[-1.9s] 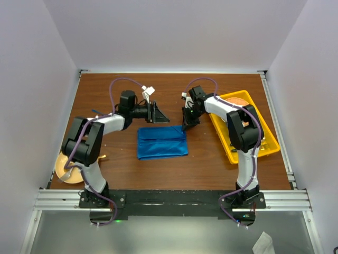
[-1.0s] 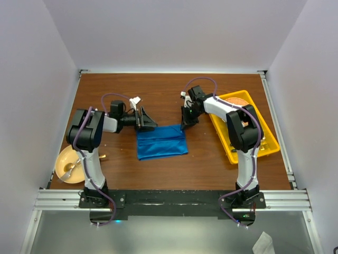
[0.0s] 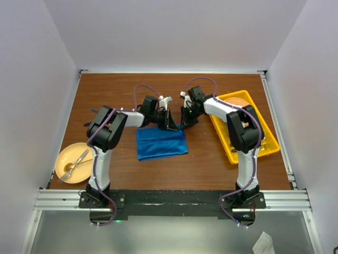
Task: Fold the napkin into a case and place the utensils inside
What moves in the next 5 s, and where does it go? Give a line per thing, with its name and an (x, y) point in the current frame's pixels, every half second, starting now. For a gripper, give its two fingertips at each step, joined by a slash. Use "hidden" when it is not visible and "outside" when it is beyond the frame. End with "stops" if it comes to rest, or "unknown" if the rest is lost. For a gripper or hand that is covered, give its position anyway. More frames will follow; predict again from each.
robot's left gripper: (178, 129)/(178, 129) (178, 129)/(178, 129) (178, 129)/(178, 129) (177, 128)/(178, 128) (162, 120)/(166, 125) (163, 153)/(163, 159) (167, 153)/(167, 154) (167, 149)/(167, 149) (168, 144)/(168, 147) (167, 152)/(167, 157) (170, 151)/(170, 151)

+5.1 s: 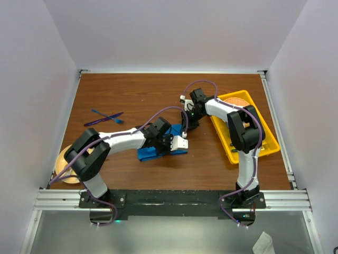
blue cloth napkin: (161, 142) (160, 138) (159, 133) (159, 132) (160, 134) (161, 140) stops
robot's left gripper: (169, 152)/(169, 152) (169, 136)/(169, 136) (165, 131)/(165, 131) (165, 128)/(165, 128) (165, 130)/(165, 130) (164, 138)/(164, 138) (165, 139)/(165, 139) (165, 139)/(165, 139) (165, 138)/(165, 138) (157, 129)/(160, 131) (154, 133)/(156, 135)
robot's right gripper: (182, 134)/(182, 134) (182, 134)/(182, 134) (182, 133)/(182, 133) (182, 133)/(182, 133) (183, 130)/(184, 130) (187, 122)/(191, 121) (177, 129)/(184, 127) (174, 134)/(180, 132) (178, 136)/(178, 136) stops

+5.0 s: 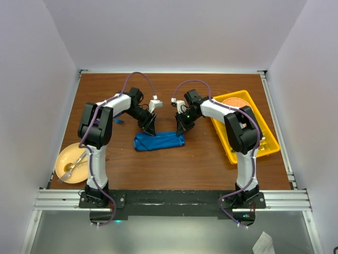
robot's left gripper: (154, 133)/(156, 135) (157, 126)/(158, 129) (159, 137)/(161, 140) (160, 139)/(160, 139) (160, 131)/(160, 131) (160, 133)/(160, 133) (161, 134)/(161, 134) (161, 134)/(161, 134) (161, 134)/(161, 134) (159, 133)/(160, 134) (163, 139)/(164, 140)
robot's right gripper: (178, 135)/(178, 135) (178, 135)/(178, 135) (178, 135)/(178, 135) (178, 135)/(178, 135) (178, 135)/(178, 135) (178, 131)/(180, 130) (175, 128)/(177, 128) (174, 142)/(175, 142) (173, 139)/(175, 139) stops

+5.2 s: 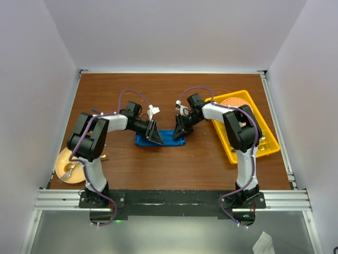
robot's left gripper: (162, 143)/(163, 143) (155, 147)/(156, 146) (162, 120)/(164, 122) (165, 134)/(166, 135) (165, 134)/(167, 135) (165, 133)/(167, 135) (165, 129)/(168, 133) (168, 125)/(170, 131) (176, 127)/(176, 133) (176, 133)/(176, 133) (173, 137)/(173, 137)
robot's right gripper: (174, 139)/(175, 139) (174, 139)/(175, 139) (173, 139)/(174, 139) (174, 130)/(178, 130) (178, 128)/(184, 127) (177, 130)/(181, 130) stops

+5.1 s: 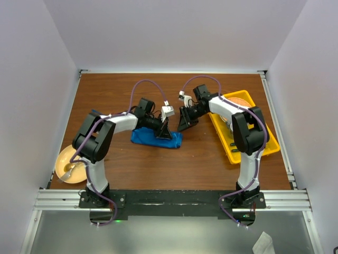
robot's right gripper: (178, 131)/(179, 131) (176, 140)/(177, 140) (176, 136)/(176, 136) (175, 136)/(176, 135) (173, 131)/(175, 131) (168, 134)/(171, 132) (169, 133)/(172, 131) (168, 134)/(170, 132) (169, 133)/(169, 133) (169, 128)/(169, 128) (168, 130)/(170, 128)

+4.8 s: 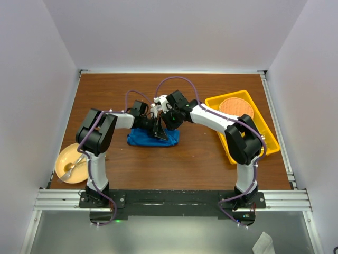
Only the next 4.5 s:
robot's left gripper: (167, 139)/(167, 139) (167, 139)/(167, 139) (167, 139)/(167, 139) (167, 139)/(167, 139) (167, 137)/(167, 137) (168, 134)/(168, 134) (166, 133)/(168, 133) (160, 132)/(162, 131) stops

